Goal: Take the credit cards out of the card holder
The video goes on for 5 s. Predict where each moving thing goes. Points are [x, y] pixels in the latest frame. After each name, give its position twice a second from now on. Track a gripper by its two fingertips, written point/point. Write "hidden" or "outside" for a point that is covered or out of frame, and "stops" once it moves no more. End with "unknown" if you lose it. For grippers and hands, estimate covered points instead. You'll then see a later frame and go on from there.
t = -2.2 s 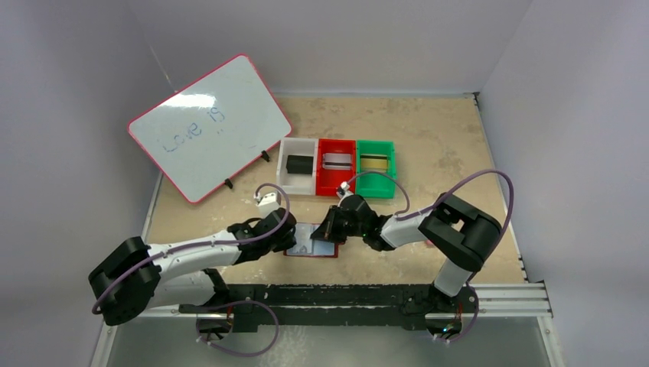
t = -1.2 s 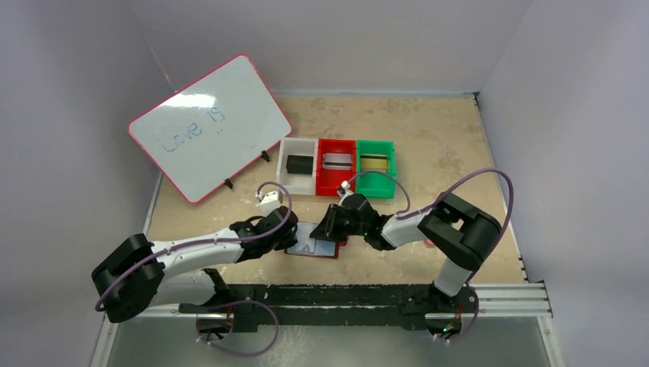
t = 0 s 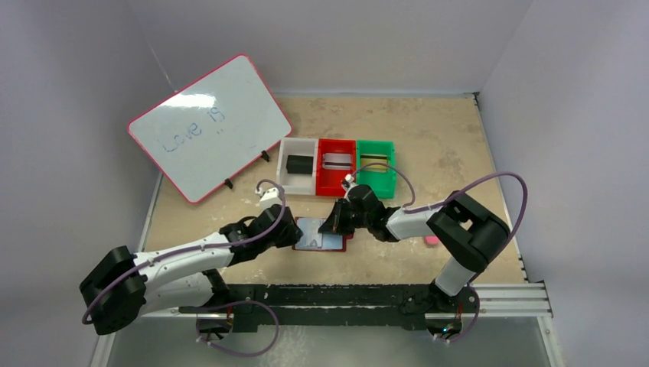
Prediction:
robot's right gripper: [318, 230]/[318, 230] [318, 231]/[318, 231] [325, 231]/[325, 231] [322, 231]/[328, 234] [321, 228]/[329, 233] [319, 231]/[327, 236] stops

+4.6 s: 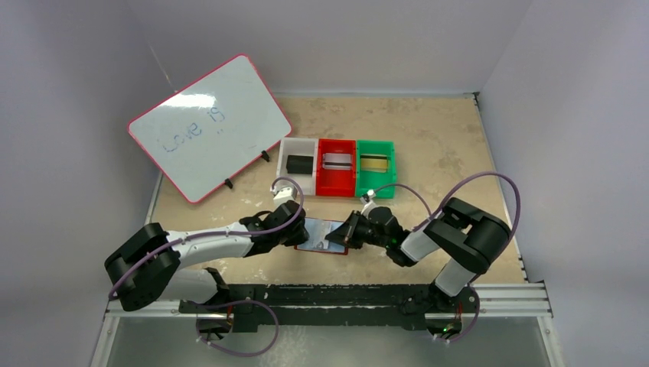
silver credit card: [319, 236] [319, 236] [321, 236] [331, 221] [341, 205] [346, 193] [343, 184] hidden hidden hidden hidden
robot's left gripper: [306, 235]/[308, 235] [307, 236]/[308, 236] [307, 236]/[308, 236] [306, 237]/[307, 237] [302, 233]/[306, 232] [263, 201]/[285, 195] [205, 192]/[229, 179] stops
robot's right gripper: [325, 238]/[325, 238] [321, 236]/[324, 237] [325, 235]/[325, 235] [333, 233]/[333, 233] [337, 219]/[337, 219] [359, 192]/[359, 192] [350, 174]/[350, 174] [343, 169]/[343, 169] [339, 159]/[339, 159] [338, 155]/[338, 155] [340, 153]/[340, 153]

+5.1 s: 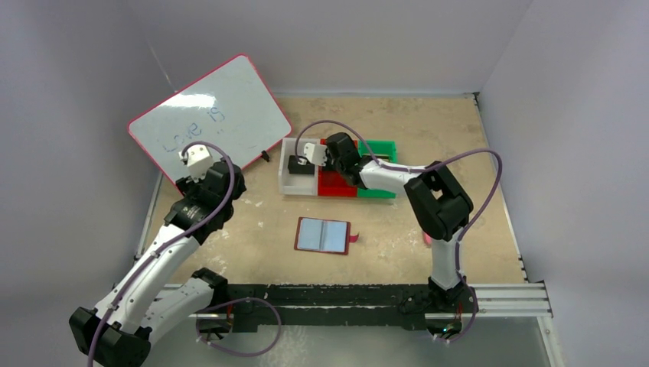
robot's right gripper: [340, 153]/[340, 152] [340, 154]/[341, 151] [342, 158]/[344, 153] [340, 162]/[344, 151] [337, 162]/[343, 149] [328, 140]/[351, 128] [333, 168]/[335, 168] stops

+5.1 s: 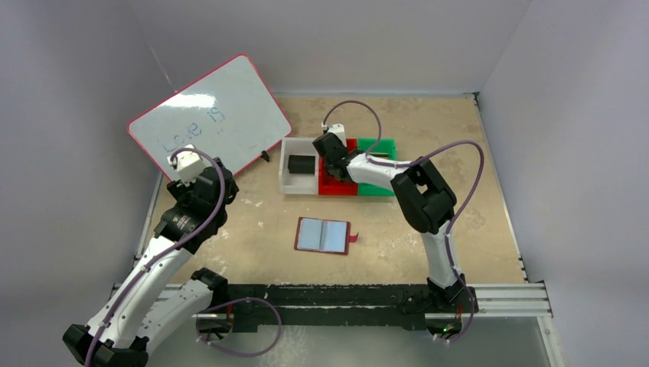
robot's left gripper: [197, 192]/[221, 178] [197, 192]/[221, 178] [197, 193]/[222, 178] [198, 193]/[222, 179] [197, 193]/[223, 178] [198, 193]/[223, 179] [198, 193]/[224, 179] [204, 193]/[229, 179] [264, 196]/[283, 190] [295, 223]/[311, 219] [309, 227]/[324, 223]
robot's right gripper: [336, 165]/[337, 165] [332, 165]/[335, 164] [332, 164]/[336, 163] [313, 169]/[337, 166] [299, 229]/[324, 227] [300, 232]/[320, 231] [303, 232]/[316, 231] [308, 229]/[314, 229] [311, 229]/[316, 230] [315, 228]/[320, 230] [319, 227]/[323, 230]

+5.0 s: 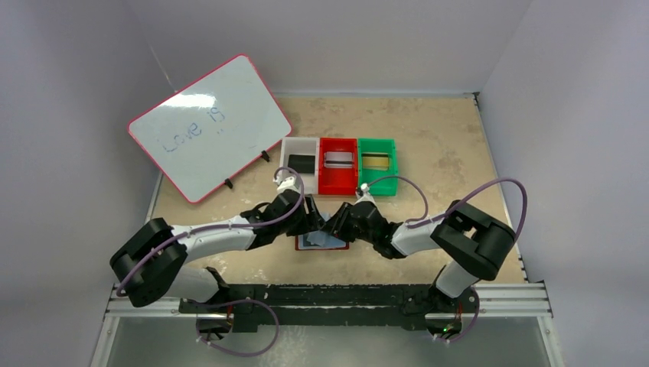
robot's left gripper: [309, 226]/[324, 222] [315, 223]/[323, 219] [309, 217]/[317, 214] [311, 222]/[318, 220] [284, 207]/[292, 203] [252, 211]/[265, 202] [248, 216]/[261, 206] [259, 217]/[273, 209] [282, 218]/[294, 212] [255, 214]/[267, 206] [249, 217]/[261, 208]
robot's right gripper: [319, 227]/[324, 229] [320, 225]/[325, 229] [327, 224]/[333, 227] [345, 219]/[353, 222] [329, 219]/[340, 222] [302, 225]/[323, 225] [304, 225]/[318, 225] [314, 225]/[315, 225] [313, 222]/[320, 223] [298, 223]/[318, 224] [302, 224]/[317, 224]

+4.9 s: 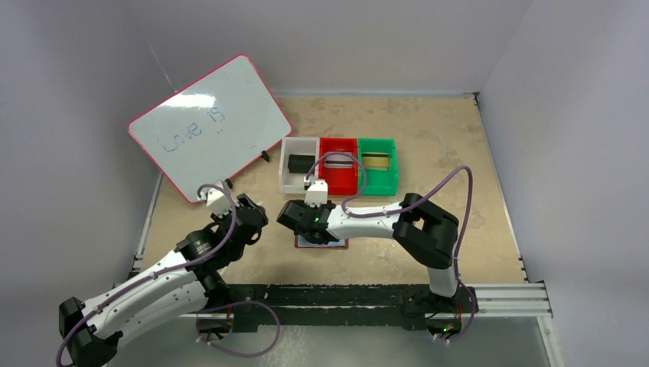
robot's left gripper: [249, 217]/[261, 208] [249, 218]/[262, 209] [252, 218]/[264, 209] [254, 217]/[266, 209] [254, 217]/[267, 209] [254, 217]/[267, 209] [276, 216]/[289, 210] [301, 220]/[313, 215] [304, 219]/[312, 214] [303, 223]/[308, 218] [310, 221]/[315, 217]

